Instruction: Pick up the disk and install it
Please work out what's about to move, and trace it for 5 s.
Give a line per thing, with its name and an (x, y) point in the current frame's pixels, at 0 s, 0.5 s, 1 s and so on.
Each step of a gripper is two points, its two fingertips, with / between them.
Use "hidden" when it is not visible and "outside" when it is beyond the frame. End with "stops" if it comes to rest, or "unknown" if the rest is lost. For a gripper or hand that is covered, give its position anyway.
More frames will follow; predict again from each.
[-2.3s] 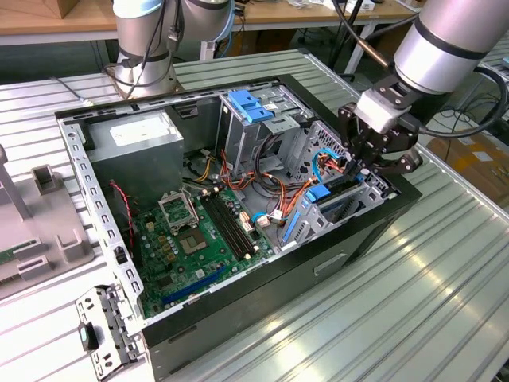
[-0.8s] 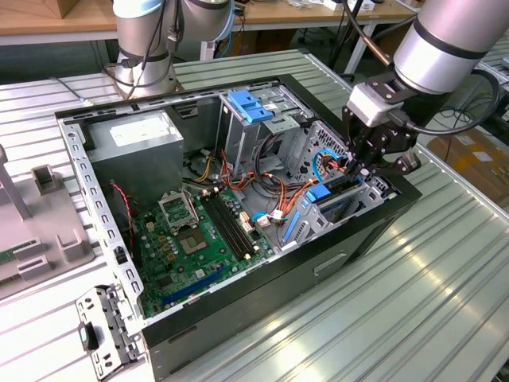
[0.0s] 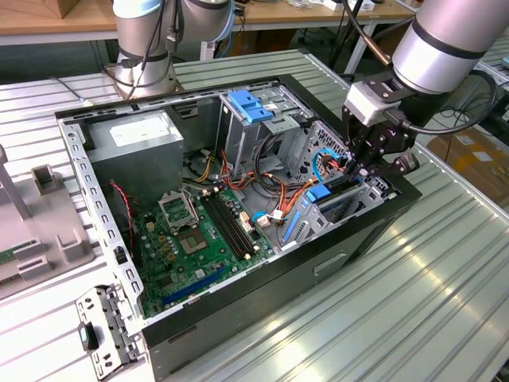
gripper: (352, 173)/(355, 176) (350, 172)/(352, 175) (347, 171)/(350, 174) (346, 171)/(349, 174) (345, 172)/(348, 175) (344, 172)/(347, 176) (344, 173)/(347, 177) (343, 174)/(346, 177) (342, 172)/(348, 179) stops

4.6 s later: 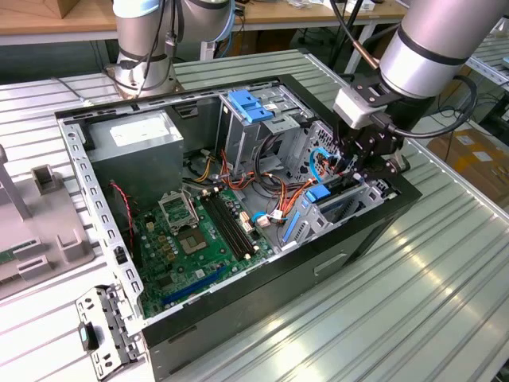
gripper: (341, 171)/(349, 181) (342, 169)/(350, 179) (343, 167)/(351, 177) (345, 169)/(349, 175) (347, 172)/(347, 173) (346, 173)/(346, 174) (346, 175)/(346, 175) (348, 173)/(349, 173) (352, 172)/(352, 172) (354, 170)/(354, 170) (356, 168)/(357, 168)

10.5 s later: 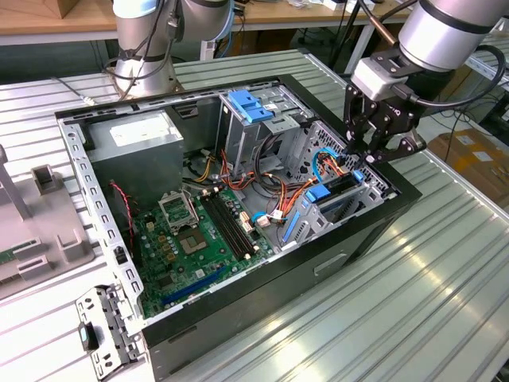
gripper: (353, 154)/(361, 164) (349, 154)/(360, 166) (346, 155)/(357, 167) (342, 150)/(352, 162) (341, 150)/(351, 162) (341, 148)/(351, 160) (341, 146)/(352, 158) (343, 148)/(353, 161) (341, 150)/(352, 162) (339, 152)/(349, 165) (338, 153)/(349, 165)

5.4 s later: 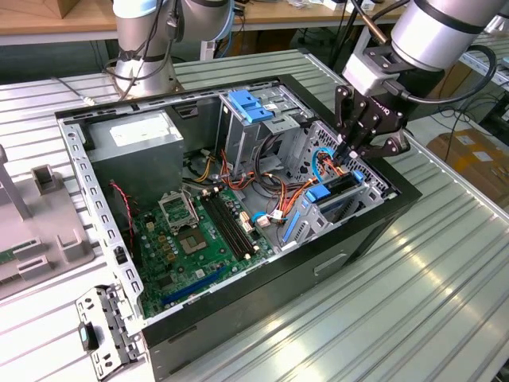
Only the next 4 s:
gripper: (340, 155)/(347, 163) (342, 158)/(345, 161) (342, 158)/(345, 161) (344, 160)/(347, 163) (346, 162)/(349, 166) (348, 165)/(350, 168) (349, 167)/(352, 170) (351, 168)/(354, 172) (352, 170)/(355, 174)

